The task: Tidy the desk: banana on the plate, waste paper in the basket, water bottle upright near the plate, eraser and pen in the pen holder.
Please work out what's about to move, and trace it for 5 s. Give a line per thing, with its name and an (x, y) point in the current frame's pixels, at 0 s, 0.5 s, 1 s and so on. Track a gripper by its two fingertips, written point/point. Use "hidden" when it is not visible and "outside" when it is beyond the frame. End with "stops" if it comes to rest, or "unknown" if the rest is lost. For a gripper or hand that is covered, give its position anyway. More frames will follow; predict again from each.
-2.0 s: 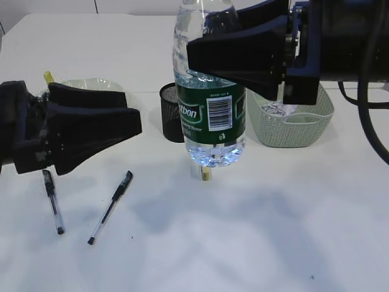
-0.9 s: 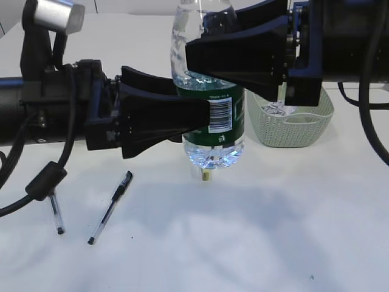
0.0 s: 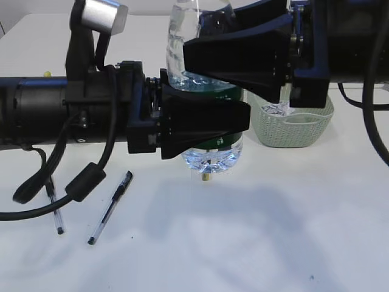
clear water bottle with green label: (204, 77) (205, 75) (175, 70) (145, 64) (122, 60) (118, 56) (118, 55) (118, 51) (99, 33) (80, 23) (89, 49)
robot's left gripper: (232, 98)/(244, 112) (235, 101)/(247, 115) (193, 83)/(205, 92) (148, 71)/(160, 82) (141, 75)/(154, 86) (134, 72)/(149, 81) (135, 72)/(149, 80) (135, 70)/(149, 79) (125, 47)/(139, 57) (101, 36)/(114, 43) (107, 66)/(121, 72)
robot's right gripper: (188, 48)/(200, 27) (189, 47)/(204, 26) (194, 40)/(215, 23) (220, 118)/(241, 102) (311, 167)/(341, 152) (359, 170)/outside stops

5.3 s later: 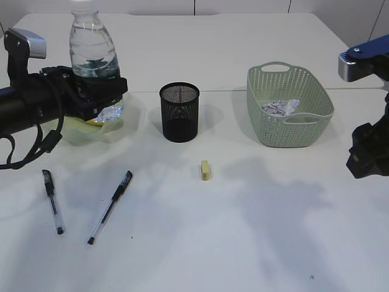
clear water bottle with green label: (95, 65) (104, 91) (106, 114) (108, 127) (108, 131) (107, 131) (107, 131) (103, 134) stops
robot's left gripper: (110, 76)/(123, 83) (115, 103)/(127, 110) (114, 122)/(127, 129) (115, 135)/(127, 142) (113, 137)/(126, 144) (113, 137)/(126, 144) (112, 137)/(127, 145) (106, 142)/(124, 150) (103, 124)/(122, 134) (98, 101)/(119, 112) (92, 77)/(114, 89)

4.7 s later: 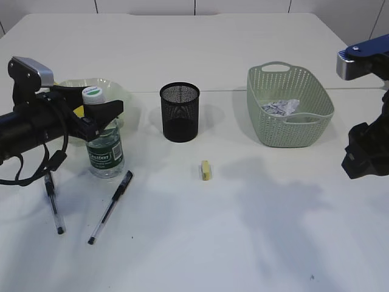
robot's left gripper: (96, 92)/(117, 103) (87, 63)/(110, 74) (15, 46)/(43, 49) outside outside outside outside outside stops
robot's right gripper: (352, 172)/(385, 157) (352, 172)/(385, 157) (352, 172)/(385, 157) (352, 172)/(385, 157) (351, 171)/(384, 155) (327, 160)/(361, 150) (248, 121)/(272, 117) (204, 147)/(226, 145) (202, 159)/(221, 157) (193, 156)/(212, 155) (197, 156)/(215, 156)

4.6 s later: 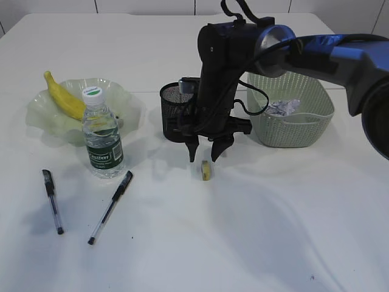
small yellow eraser: (205, 170) (205, 170) (205, 170) (205, 169) (204, 168) (202, 161) (191, 124) (189, 101) (182, 93) (183, 89) (178, 113)
robot's right gripper: (193, 156)/(212, 156) (198, 158)/(216, 158) (196, 166)/(214, 166) (200, 169)/(209, 169) (199, 165)/(206, 165) (200, 162)/(203, 162) (187, 111)/(191, 111) (188, 96)/(191, 96) (183, 90)/(186, 90) (183, 82)/(186, 82) (179, 82)/(192, 81)

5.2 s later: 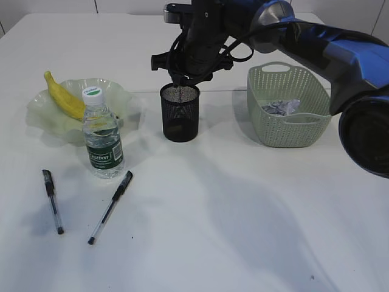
robot's left gripper: outside outside outside outside outside outside outside/(17, 163) (15, 184)/(43, 170) (3, 193)/(31, 176) (21, 219)/(48, 202) (42, 213)/(68, 197)
robot's right gripper: (179, 82)/(192, 81) (181, 89)/(196, 89) (168, 55)/(183, 56) (200, 89)/(216, 88) (256, 158)/(273, 153) (311, 199)/(330, 190) (312, 192)/(331, 184) (310, 189)/(329, 181) (307, 185)/(325, 178) stops

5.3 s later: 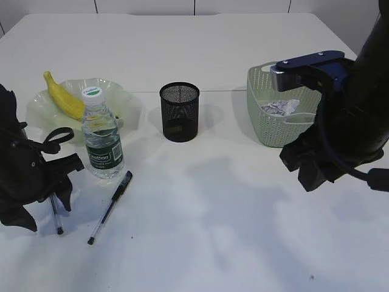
clear pen with black cap: (53, 201) (53, 201) (53, 201) (53, 201) (52, 202) (45, 195) (35, 174) hidden (1, 55) (65, 49) (109, 57)
robot's left gripper: (44, 219)/(69, 203) (49, 222)/(73, 208) (50, 227)/(75, 213) (54, 226)/(71, 216) (61, 223)/(63, 221) (57, 217)/(59, 216) (44, 190)/(46, 189) (20, 140)/(22, 139) outside (68, 89)/(71, 89) (108, 110)/(110, 110)
robot's right gripper: (306, 184)/(324, 177) (305, 184)/(324, 176) (305, 184)/(323, 176) (305, 184)/(323, 176) (305, 183)/(323, 176) (305, 183)/(323, 176) (303, 181)/(321, 173) (302, 181)/(320, 173) (302, 181)/(320, 173) (290, 156)/(309, 149) (244, 125)/(263, 123)

